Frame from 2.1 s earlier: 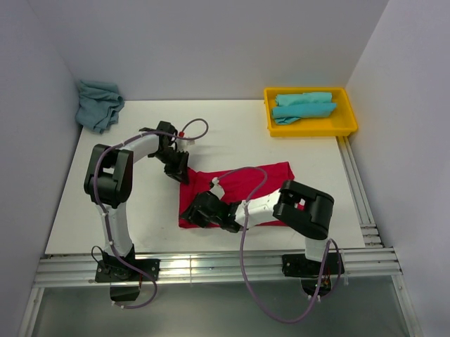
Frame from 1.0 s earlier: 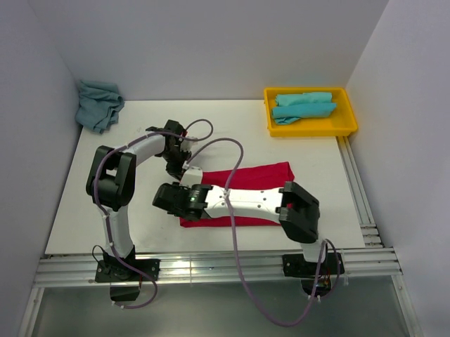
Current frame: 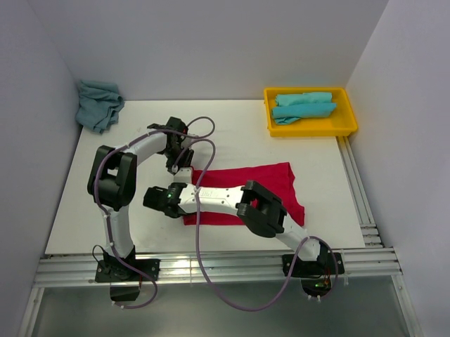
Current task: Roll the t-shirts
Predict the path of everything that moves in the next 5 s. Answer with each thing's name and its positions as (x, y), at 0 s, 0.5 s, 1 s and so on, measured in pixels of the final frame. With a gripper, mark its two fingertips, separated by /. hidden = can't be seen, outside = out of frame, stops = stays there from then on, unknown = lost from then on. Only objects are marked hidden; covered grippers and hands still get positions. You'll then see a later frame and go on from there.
robot's left gripper: (183, 178)/(187, 179) (182, 157)/(192, 159) (176, 178)/(184, 178) (184, 182)/(189, 182) (189, 181)/(190, 181) (188, 181)/(189, 181) (188, 181)/(189, 181) (188, 181)/(189, 181) (188, 181)/(189, 181) (188, 181)/(190, 181) (183, 175)/(193, 177)
robot's right gripper: (183, 208)/(193, 208) (192, 213)/(194, 213) (192, 211)/(193, 212) (183, 209)/(184, 210) (183, 212)/(190, 216) (186, 218)/(189, 219) (182, 217)/(193, 219) (183, 193)/(191, 193) (181, 190)/(190, 191) (182, 195)/(191, 195) (183, 198)/(193, 198)

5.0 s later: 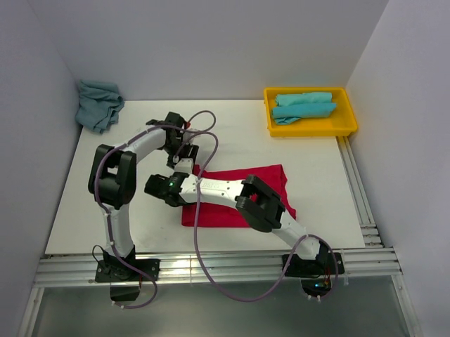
red t-shirt: (238, 198) (238, 198) (227, 199) (228, 199) (230, 199) (231, 199) (232, 199) stops
robot's left gripper: (183, 173)/(193, 175) (167, 153)/(177, 152) (161, 168)/(169, 168) (166, 181)/(174, 181) (180, 182)/(187, 183) (183, 183)/(190, 184) (186, 183)/(192, 185) (186, 183)/(193, 185) (186, 183)/(193, 185) (186, 182)/(195, 185) (188, 160)/(199, 163)
robot's right gripper: (183, 199)/(193, 198) (189, 200)/(191, 200) (178, 199)/(180, 200) (181, 199)/(182, 200) (188, 201)/(188, 202) (193, 200)/(197, 203) (189, 198)/(195, 200) (185, 203)/(191, 204) (186, 210)/(197, 211) (186, 214)/(198, 215) (194, 215)/(199, 215)

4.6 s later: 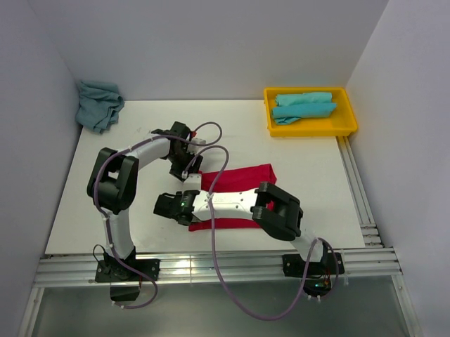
robot's left gripper: (185, 181)/(195, 185) (187, 155)/(197, 158) (180, 164)/(188, 165) (186, 179)/(194, 180) (195, 183)/(202, 185) (198, 183)/(199, 184) (198, 183)/(199, 183) (194, 181)/(196, 181) (192, 180)/(197, 181) (192, 167)/(202, 171) (186, 178)/(195, 180)
robot's right gripper: (187, 215)/(198, 215) (194, 215)/(199, 215) (195, 212)/(197, 213) (193, 212)/(194, 214) (192, 211)/(193, 212) (192, 207)/(198, 213) (187, 200)/(196, 203) (188, 198)/(193, 199) (193, 200)/(200, 201) stops

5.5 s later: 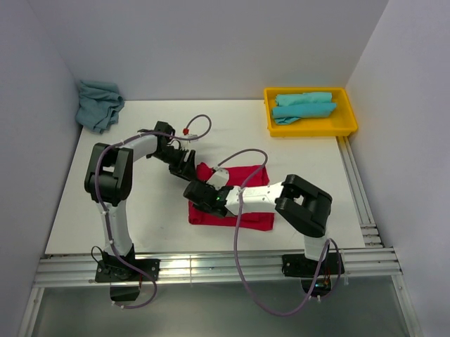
red t-shirt: (230, 197) (227, 195) (223, 193) (219, 192) (217, 192) (220, 192) (221, 192) (221, 192) (221, 192) (219, 190) (215, 188)
robot's left gripper: (191, 180)/(198, 181) (199, 181)/(199, 181) (185, 179)/(185, 179) (183, 180)/(183, 180) (184, 180)/(184, 180) (183, 178)/(188, 180) (179, 165)/(187, 166) (183, 181)/(189, 182) (190, 183)/(195, 182) (192, 182)/(192, 182) (184, 177)/(184, 177)
robot's right gripper: (197, 203)/(200, 203) (196, 202)/(201, 204) (181, 194)/(191, 196) (175, 199)/(184, 199) (177, 204)/(185, 204) (188, 207)/(190, 207) (195, 208)/(196, 208) (195, 208)/(196, 209) (195, 208)/(196, 209) (197, 208)/(206, 211) (179, 193)/(190, 194)

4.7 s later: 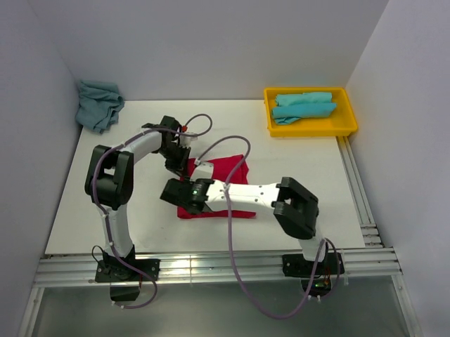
robot's left gripper: (186, 178)/(186, 178) (185, 177)/(185, 177) (185, 178)/(185, 178) (184, 177)/(187, 178) (182, 154)/(192, 155) (179, 175)/(187, 175) (181, 180)/(188, 179) (186, 180)/(188, 180) stops
robot's right gripper: (188, 199)/(199, 202) (180, 191)/(191, 192) (178, 191)/(190, 191) (184, 194)/(186, 194) (184, 193)/(187, 194) (185, 193)/(187, 194) (184, 197)/(185, 199) (184, 195)/(188, 200) (187, 192)/(198, 196) (177, 193)/(188, 193) (183, 200)/(194, 200)

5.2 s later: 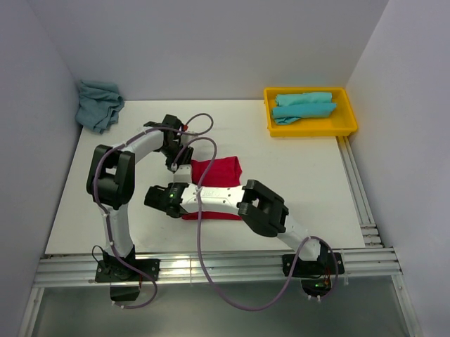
red t-shirt: (214, 190) (213, 190) (203, 191) (195, 191) (195, 191) (196, 191) (197, 190) (199, 190) (197, 191) (192, 193) (190, 193)
robot's left gripper: (184, 177)/(189, 178) (181, 161)/(195, 163) (171, 169)/(183, 168) (173, 177)/(177, 177) (174, 176)/(178, 177) (176, 174)/(180, 175) (174, 172)/(184, 174) (172, 153)/(184, 154) (170, 169)/(181, 169) (172, 176)/(180, 175) (172, 176)/(177, 176)
robot's right gripper: (184, 203)/(195, 202) (191, 205)/(195, 205) (179, 202)/(182, 203) (176, 204)/(179, 206) (170, 201)/(182, 203) (165, 196)/(175, 196) (170, 198)/(181, 198) (181, 200)/(185, 200) (184, 200)/(187, 201) (174, 203)/(178, 205) (169, 199)/(182, 201)

